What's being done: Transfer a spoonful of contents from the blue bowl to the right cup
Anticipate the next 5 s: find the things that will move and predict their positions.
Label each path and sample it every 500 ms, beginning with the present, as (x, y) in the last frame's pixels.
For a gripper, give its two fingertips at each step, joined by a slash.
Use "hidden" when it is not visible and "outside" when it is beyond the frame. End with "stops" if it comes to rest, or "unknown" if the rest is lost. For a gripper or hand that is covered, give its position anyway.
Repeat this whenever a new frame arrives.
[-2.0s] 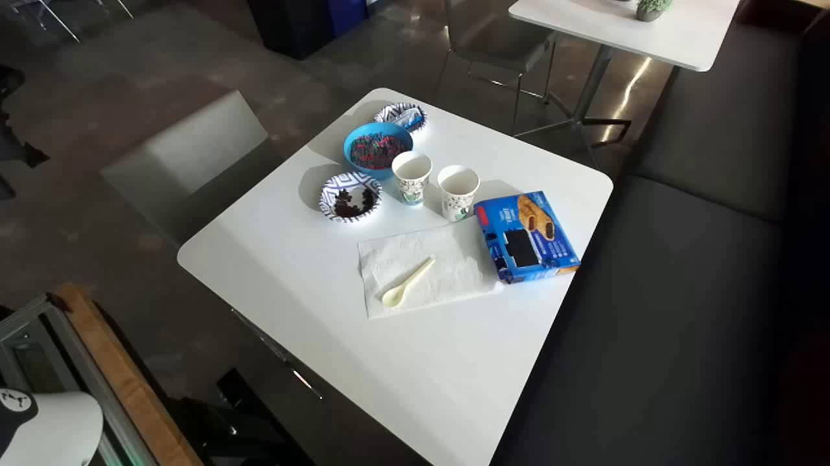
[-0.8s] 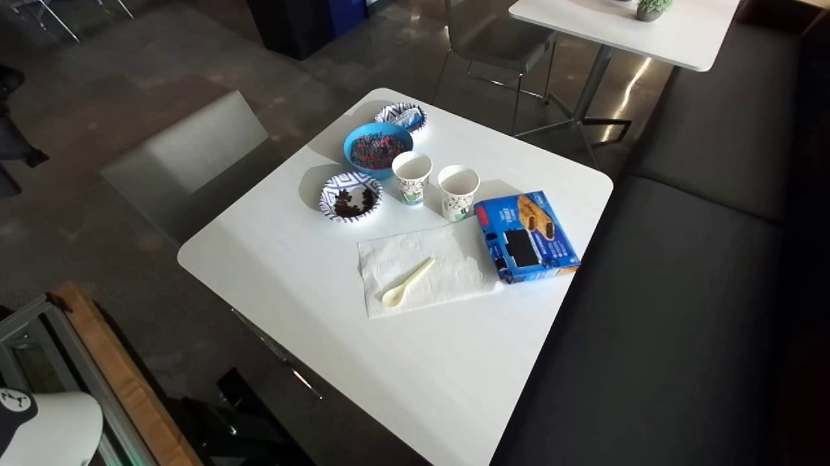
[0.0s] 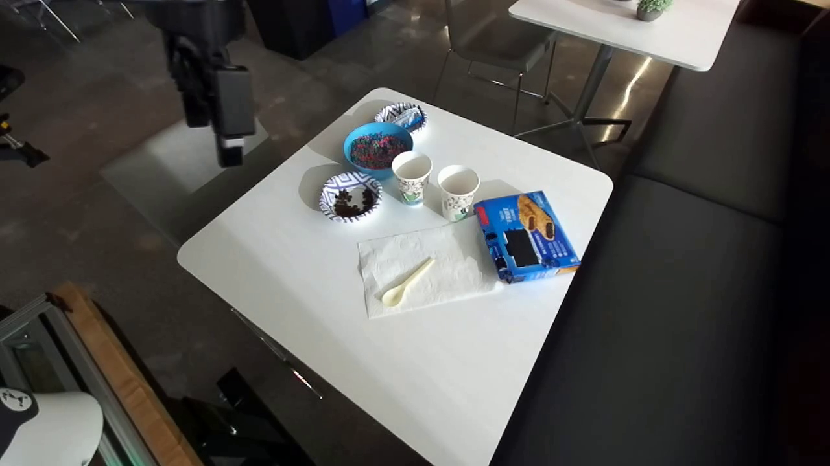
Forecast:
gripper: (231, 166)/(200, 130) (389, 182)/(352, 152) (427, 201)/(392, 173) (437, 209)/(398, 184) (442, 257)/(401, 232) (435, 282)/(398, 256) (436, 289)/(402, 264) (427, 288)/(406, 272) (419, 283)/(412, 278) (417, 282)/(412, 278) (416, 272)/(412, 268)

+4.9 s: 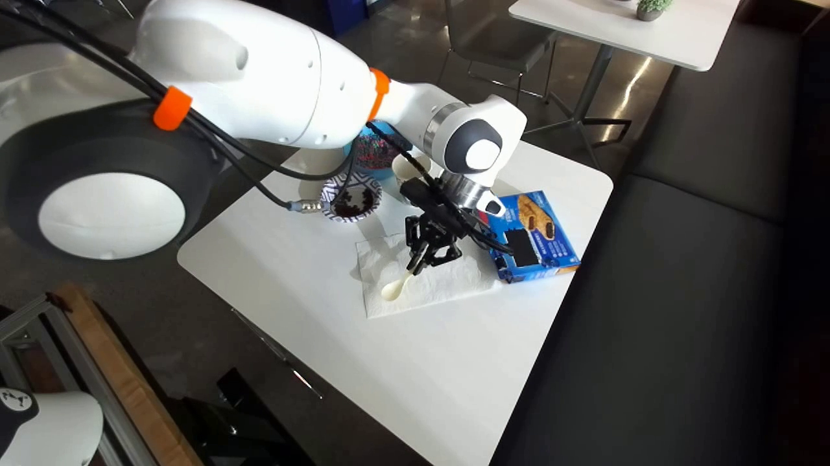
cream plastic spoon: (405, 277) (389, 258) (373, 240) (357, 220) (342, 173) (348, 138) (351, 129) (354, 124) stops
gripper: (417, 275)/(413, 271) (409, 256)/(403, 253) (404, 257)/(398, 255) (368, 209)/(362, 208) (348, 163)/(342, 163) (351, 128)/(346, 129) (350, 118)/(345, 120) (352, 113)/(347, 115) stops

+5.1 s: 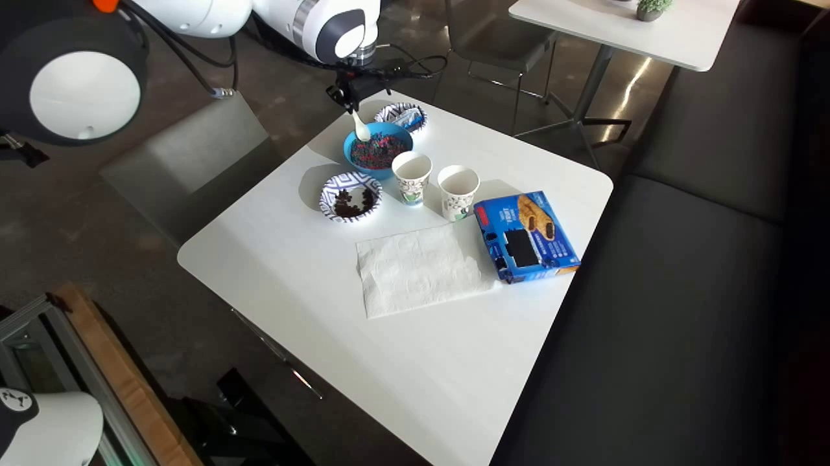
cream plastic spoon: (359, 124) (361, 135) (363, 142) (365, 147) (366, 150) (367, 149) (367, 148) (368, 147) (367, 145) (366, 142) (363, 137)
gripper: (356, 110)/(352, 112) (358, 121)/(354, 123) (359, 129)/(355, 131) (362, 137)/(359, 139) (364, 143)/(361, 146) (364, 146)/(361, 149) (364, 145)/(360, 147) (364, 141)/(361, 143) (362, 137)/(359, 140) (361, 134)/(357, 137) (356, 129)/(352, 132)

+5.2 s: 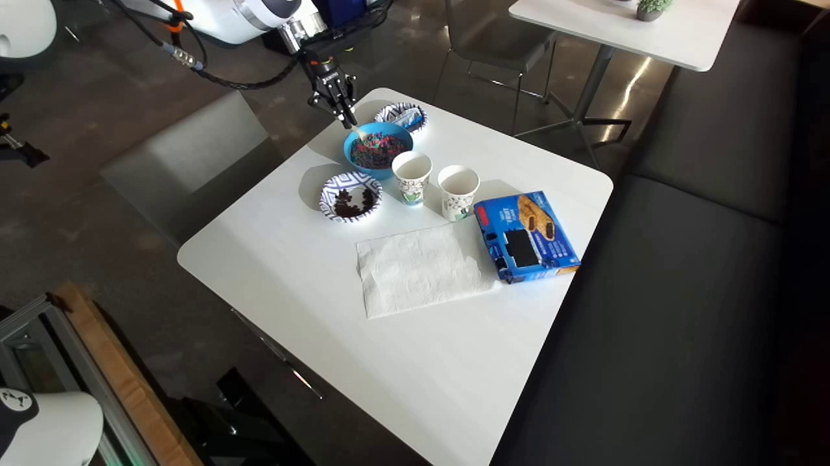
cream plastic spoon: (362, 135) (379, 124) (396, 114) (410, 116) (420, 123) (421, 123) (424, 124) (431, 134) (439, 146) (447, 158) (449, 165)
spoonful of colorful bits: (371, 144) (388, 135) (404, 125) (418, 127) (427, 135) (429, 135) (431, 137) (437, 146) (445, 158) (452, 171) (453, 177)
gripper: (355, 124)/(351, 127) (365, 104)/(361, 107) (389, 100)/(385, 103) (409, 104)/(404, 107) (418, 113)/(413, 116) (418, 112)/(413, 114) (421, 113)/(415, 115) (427, 121)/(422, 123) (439, 132)/(434, 134) (445, 145)/(440, 147) (448, 155)/(443, 156)

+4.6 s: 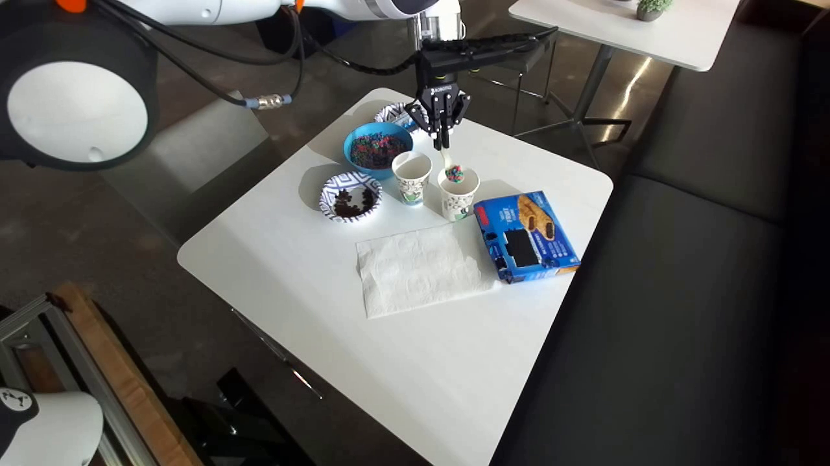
cream plastic spoon: (449, 160) (449, 166) (449, 170) (451, 169) (454, 169) (457, 169) (459, 168) (459, 171) (460, 176) (463, 180) (465, 182)
spoonful of colorful bits: (454, 173) (453, 178) (453, 181) (455, 181) (458, 181) (461, 180) (463, 180) (463, 182) (464, 187) (468, 190) (471, 193)
gripper: (447, 148)/(441, 149) (448, 155)/(443, 157) (446, 155)/(441, 156) (450, 156)/(445, 157) (448, 155)/(443, 156) (455, 154)/(450, 155) (457, 154)/(452, 155) (457, 155)/(452, 157) (458, 163)/(454, 165) (461, 167)/(456, 169) (465, 170)/(460, 172)

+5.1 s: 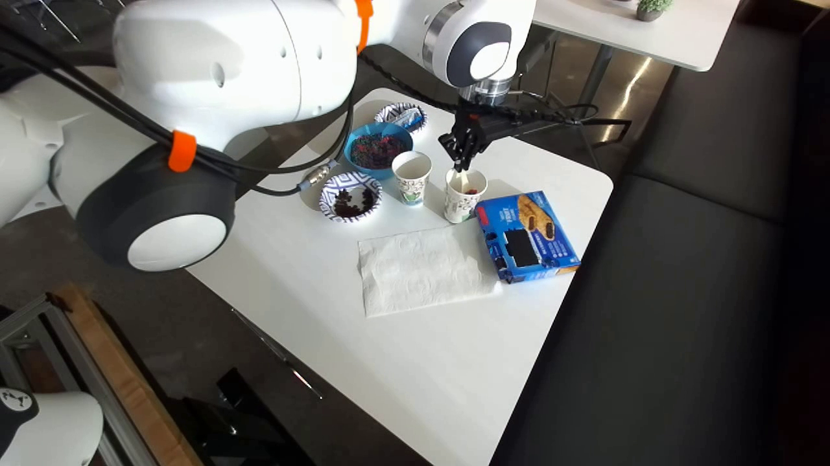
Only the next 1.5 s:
gripper: (465, 170)/(460, 172) (467, 172)/(456, 176) (474, 157)/(444, 166) (484, 106)/(441, 113)

